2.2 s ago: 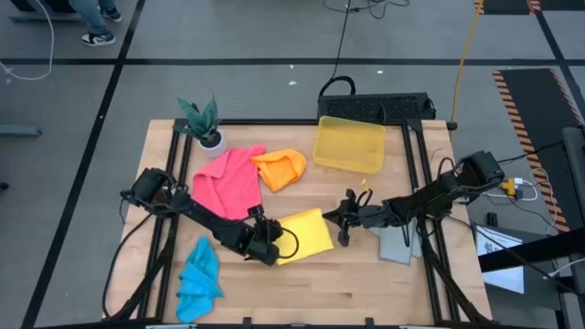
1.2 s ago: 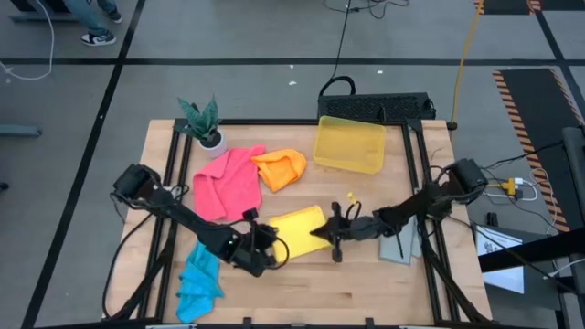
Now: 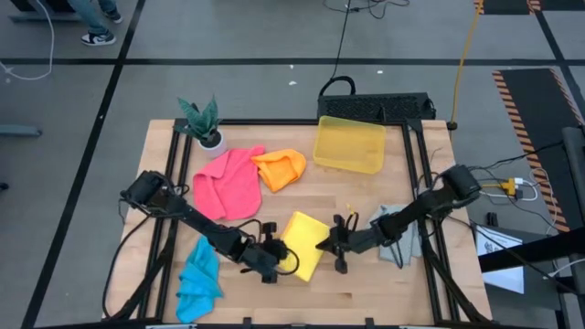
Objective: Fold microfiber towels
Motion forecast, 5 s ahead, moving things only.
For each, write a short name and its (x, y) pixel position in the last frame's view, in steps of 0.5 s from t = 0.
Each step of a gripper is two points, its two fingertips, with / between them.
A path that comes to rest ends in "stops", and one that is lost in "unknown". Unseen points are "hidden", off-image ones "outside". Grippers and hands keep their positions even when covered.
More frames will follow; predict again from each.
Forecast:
robot's left gripper: (288, 252)/(288, 254) (286, 260)/(286, 262) (296, 233)/(296, 235) (286, 211)/(287, 213) (293, 231)/(293, 233) (293, 229)/(293, 231) (293, 234)/(294, 235) (292, 231)/(292, 233) (289, 231)/(290, 233) (293, 244)/(293, 246) (289, 258)/(289, 259)
robot's right gripper: (315, 245)/(315, 245) (317, 226)/(317, 226) (316, 247)/(316, 247) (319, 255)/(319, 255) (315, 258)/(315, 258) (315, 264)/(315, 264) (305, 276)/(303, 268) (304, 269)/(303, 261) (307, 263)/(306, 262) (308, 274)/(308, 274) (309, 275)/(309, 275)

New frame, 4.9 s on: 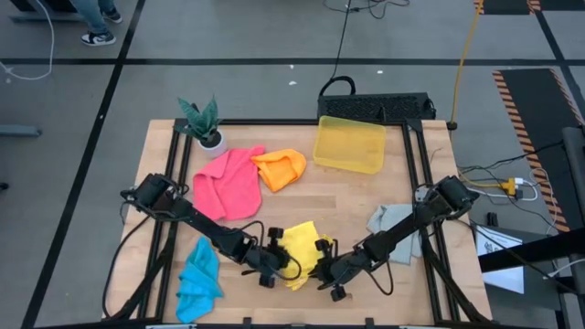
robot's left gripper: (290, 257)/(289, 259) (289, 250)/(289, 251) (285, 251)/(285, 253) (272, 229)/(272, 231) (283, 241)/(283, 243) (284, 241)/(284, 243) (285, 241)/(285, 243) (285, 238)/(285, 240) (283, 248)/(283, 250) (282, 253)/(282, 255) (282, 255)/(282, 257)
robot's right gripper: (309, 275)/(309, 274) (313, 287)/(313, 286) (305, 276)/(305, 275) (308, 278)/(307, 277) (301, 267)/(301, 266) (297, 244)/(297, 243) (296, 241)/(296, 240) (295, 250)/(295, 250) (293, 241)/(293, 241) (292, 239)/(292, 239) (290, 237)/(290, 234)

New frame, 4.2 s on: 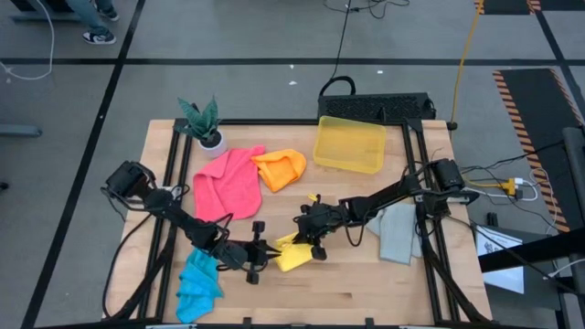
yellow microfiber towel: (294, 250) (294, 248) (293, 246) (293, 244) (296, 240) (299, 236) (300, 235) (300, 233) (301, 232) (302, 234) (303, 236)
robot's left gripper: (281, 253)/(281, 255) (282, 255)/(282, 257) (282, 255)/(282, 257) (282, 254)/(282, 256) (284, 245)/(284, 247) (287, 241)/(287, 243) (285, 234)/(285, 236) (292, 233)/(292, 235) (288, 226)/(288, 228) stops
robot's right gripper: (293, 241)/(292, 241) (291, 238)/(291, 238) (291, 236)/(290, 230) (297, 240)/(296, 236) (310, 224)/(310, 223) (305, 231)/(305, 230) (312, 234)/(312, 234) (308, 227)/(308, 227) (310, 222)/(310, 222) (307, 234)/(307, 234) (312, 241)/(312, 241)

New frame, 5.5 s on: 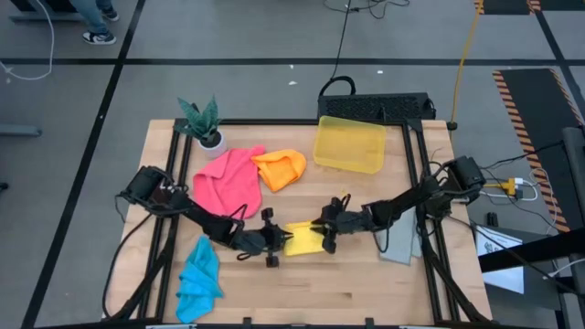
yellow microfiber towel: (304, 238) (304, 237) (304, 236) (306, 235) (306, 235) (306, 234) (305, 239) (313, 205) (330, 145) (336, 125) (334, 132)
robot's left gripper: (293, 234)/(293, 236) (290, 231)/(290, 233) (290, 229)/(290, 231) (288, 224)/(288, 226) (288, 225)/(288, 227) (288, 225)/(288, 227) (284, 227)/(284, 228) (270, 224)/(270, 225) (271, 212)/(272, 214) (272, 195)/(272, 196) (274, 193)/(275, 195)
robot's right gripper: (311, 228)/(312, 223) (314, 225)/(315, 222) (312, 229)/(312, 226) (314, 228)/(315, 224) (311, 257)/(309, 243) (307, 247)/(306, 236) (308, 247)/(308, 246) (313, 221)/(313, 220) (337, 132)/(337, 131) (336, 134)/(336, 134) (334, 143)/(334, 142)

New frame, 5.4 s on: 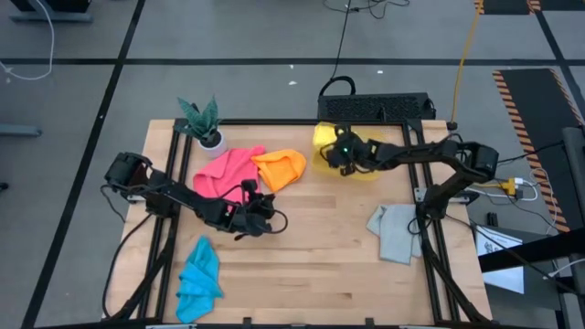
yellow microfiber towel: (333, 137) (337, 136) (342, 135) (332, 155) (329, 162) (327, 165) (332, 161) (338, 155) (339, 154) stops
translucent yellow plastic tray: (347, 152) (346, 159) (344, 165) (343, 166) (342, 167) (341, 167) (345, 164) (347, 162) stops
robot's left gripper: (274, 194)/(275, 196) (276, 200)/(276, 202) (276, 204)/(276, 205) (276, 207)/(276, 208) (277, 210)/(277, 212) (279, 213)/(279, 214) (286, 207)/(287, 209) (298, 170)/(299, 171) (298, 188)/(298, 189) stops
robot's right gripper: (333, 144)/(332, 144) (334, 152)/(334, 151) (341, 141)/(341, 140) (331, 159)/(331, 159) (330, 170)/(331, 164) (327, 169)/(328, 165) (332, 161)/(332, 161) (342, 149)/(342, 149) (336, 151)/(336, 151) (338, 150)/(338, 150) (330, 157)/(330, 157)

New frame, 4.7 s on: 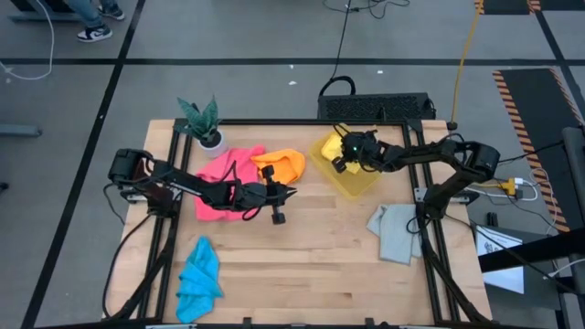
yellow microfiber towel: (340, 154) (344, 150) (347, 147) (348, 145) (348, 145) (349, 145) (339, 143) stops
translucent yellow plastic tray: (347, 162) (349, 159) (351, 157) (351, 157) (352, 156) (352, 156) (345, 153) stops
robot's left gripper: (296, 189)/(297, 191) (296, 189)/(296, 191) (295, 190)/(295, 192) (295, 191)/(295, 193) (295, 196)/(296, 198) (295, 195)/(296, 197) (295, 195)/(296, 197) (295, 195)/(295, 197) (285, 196)/(285, 198) (271, 202)/(271, 204) (271, 203)/(271, 205)
robot's right gripper: (341, 146)/(341, 146) (332, 156)/(332, 156) (337, 145)/(337, 145) (346, 157)/(346, 157) (337, 165)/(337, 164) (333, 176)/(338, 169) (334, 170)/(334, 170) (345, 171)/(345, 170) (347, 171)/(349, 162) (345, 214)/(346, 206) (386, 259)/(387, 252)

